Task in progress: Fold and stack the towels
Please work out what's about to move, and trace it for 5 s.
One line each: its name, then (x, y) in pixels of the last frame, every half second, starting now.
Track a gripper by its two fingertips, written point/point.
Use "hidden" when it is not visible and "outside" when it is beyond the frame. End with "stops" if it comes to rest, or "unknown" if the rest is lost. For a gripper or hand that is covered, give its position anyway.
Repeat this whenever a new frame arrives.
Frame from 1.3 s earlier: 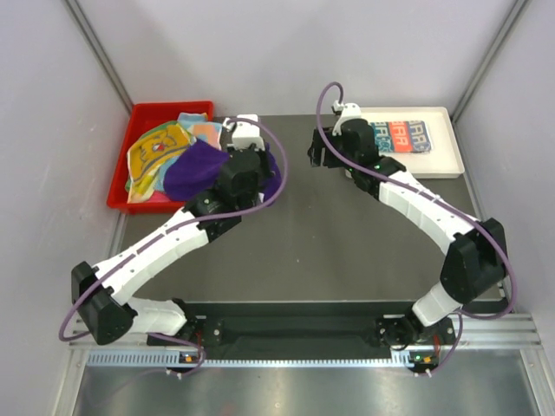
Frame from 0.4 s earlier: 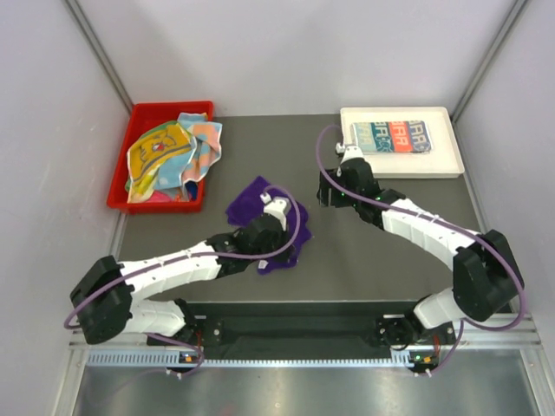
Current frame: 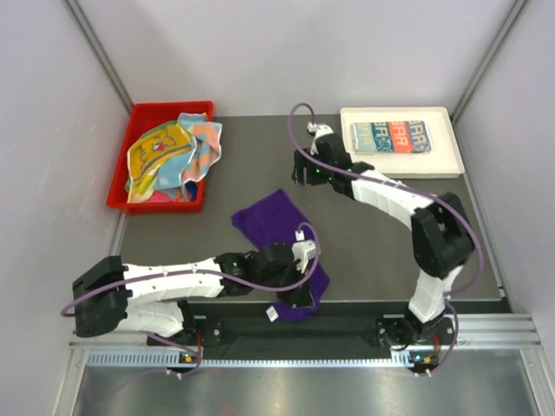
purple towel: (284, 250) (285, 250) (286, 251) (286, 251) (288, 249) (290, 246) (292, 244) (293, 243) (295, 241) (295, 238) (296, 237)
robot's left gripper: (313, 304)/(313, 304) (259, 226)/(269, 223) (228, 216)/(238, 210) (227, 225)/(236, 219) (233, 223)/(240, 217) (237, 213)/(245, 207) (236, 218)/(244, 212) (241, 214)/(246, 211) (243, 212)/(243, 212) (239, 191)/(239, 191) (249, 196)/(249, 196)
robot's right gripper: (293, 177)/(312, 174) (280, 195)/(297, 191) (278, 196)/(290, 192) (280, 193)/(283, 192) (297, 192)/(298, 191) (310, 185)/(310, 185) (318, 186)/(318, 186) (319, 185)/(319, 185) (321, 184)/(321, 184) (324, 179)/(324, 179) (330, 179)/(330, 179)

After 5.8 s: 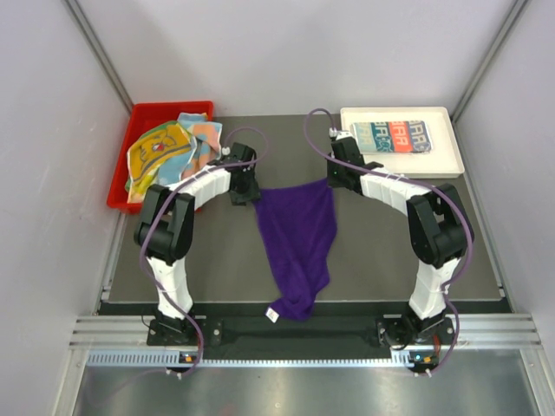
purple towel: (297, 237) (296, 237) (298, 236) (300, 236) (300, 236) (300, 236) (297, 231) (294, 224) (299, 227) (299, 222) (296, 217)
robot's left gripper: (246, 204)/(257, 200) (247, 196)/(260, 192) (245, 197)/(258, 193) (248, 197)/(261, 194) (254, 196)/(265, 194) (259, 195)/(260, 195) (254, 196)/(254, 196) (239, 170)/(239, 170) (235, 178)/(235, 178) (221, 164)/(221, 164) (215, 144)/(215, 144)
robot's right gripper: (331, 180)/(331, 180) (330, 180)/(330, 180) (333, 182)/(333, 182) (340, 181)/(340, 181) (340, 181)/(340, 181) (340, 181)/(340, 181) (339, 179)/(339, 179) (344, 163)/(344, 163) (365, 173)/(365, 173) (387, 164)/(387, 164) (376, 152)/(376, 152)

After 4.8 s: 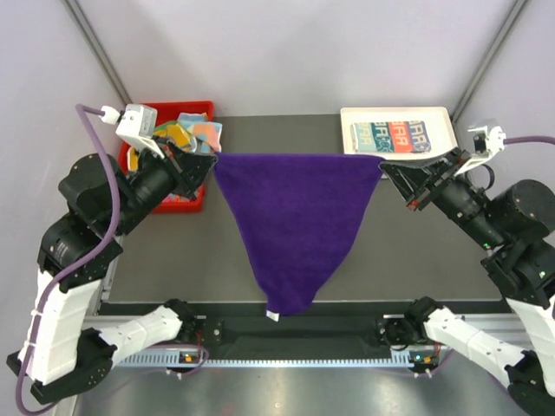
purple towel: (297, 220) (295, 209) (291, 207) (287, 205) (287, 198) (288, 186) (290, 175) (292, 176) (293, 190) (294, 205) (294, 212)
robot's left gripper: (216, 154)/(216, 154) (216, 137)/(216, 137) (202, 142)/(202, 142) (199, 134)/(199, 134) (222, 104)/(222, 104) (225, 101)/(225, 101) (228, 86)/(228, 86) (234, 94)/(234, 94) (236, 128)/(236, 128) (239, 169)/(239, 169) (240, 200)/(240, 200)
robot's right gripper: (381, 159)/(381, 159) (377, 145)/(377, 145) (389, 154)/(389, 154) (380, 143)/(380, 143) (347, 107)/(347, 107) (339, 93)/(339, 93) (338, 83)/(338, 83) (339, 86)/(339, 86) (343, 129)/(343, 129) (349, 169)/(349, 169) (345, 202)/(345, 202)

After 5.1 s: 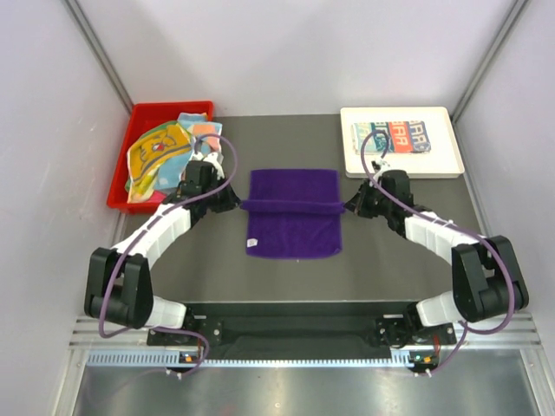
robot's left gripper: (240, 202)/(240, 202) (240, 207)/(240, 207) (240, 213)/(240, 213) (240, 226)/(240, 226) (241, 235)/(241, 235) (240, 232)/(240, 232) (240, 229)/(240, 229) (243, 248)/(243, 248) (236, 245)/(242, 244) (255, 227)/(260, 226) (265, 240)/(269, 240)
robot's right gripper: (345, 205)/(345, 205) (346, 203)/(346, 203) (347, 211)/(347, 211) (345, 222)/(345, 222) (343, 229)/(343, 229) (345, 225)/(345, 225) (346, 223)/(346, 223) (345, 236)/(345, 236) (345, 233)/(350, 234) (336, 223)/(341, 224) (328, 224)/(332, 225)

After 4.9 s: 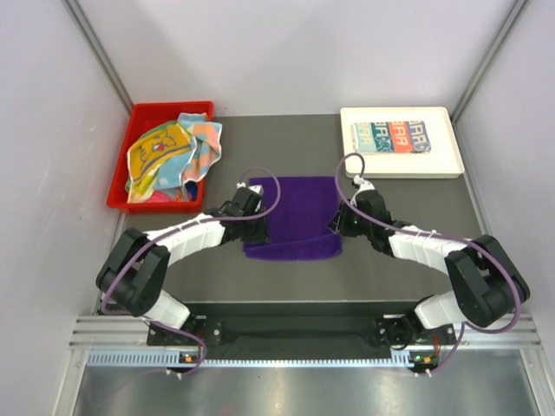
robot's left gripper: (265, 240)/(269, 240) (263, 248)/(267, 247) (262, 258)/(266, 258) (260, 253)/(264, 253) (259, 248)/(263, 248) (260, 198)/(265, 197) (258, 187)/(261, 186) (254, 185)/(258, 184) (254, 178)/(257, 178) (248, 174)/(253, 174) (249, 181)/(255, 180)
robot's right gripper: (328, 224)/(332, 225) (333, 234)/(337, 235) (338, 243)/(342, 244) (333, 234)/(337, 234) (334, 253)/(338, 253) (332, 209)/(337, 209) (319, 178)/(323, 179) (329, 179)/(332, 179) (333, 181)/(337, 181) (339, 180)/(342, 181) (339, 181)/(344, 182)

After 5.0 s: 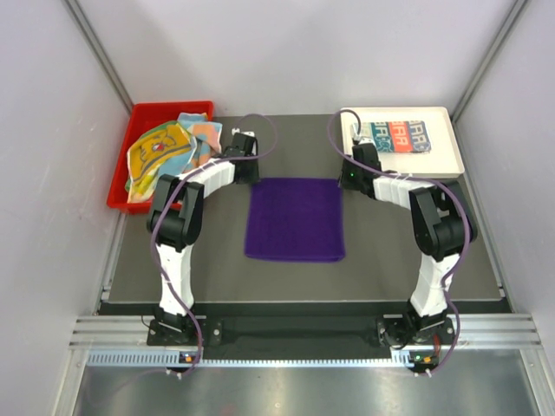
robot's left gripper: (249, 181)/(255, 180) (251, 178)/(257, 178) (254, 178)/(256, 177) (255, 178)/(255, 178) (252, 179)/(259, 178) (252, 179)/(260, 177) (253, 180)/(256, 179) (254, 179)/(254, 179) (256, 178)/(256, 178) (253, 178)/(253, 178) (249, 197)/(249, 197)
robot's right gripper: (339, 181)/(344, 182) (337, 181)/(343, 182) (335, 180)/(340, 181) (334, 178)/(338, 178) (335, 180)/(340, 181) (334, 179)/(341, 180) (336, 180)/(339, 180) (336, 180)/(338, 180) (336, 181)/(338, 182) (339, 180)/(340, 180) (343, 203)/(344, 203)

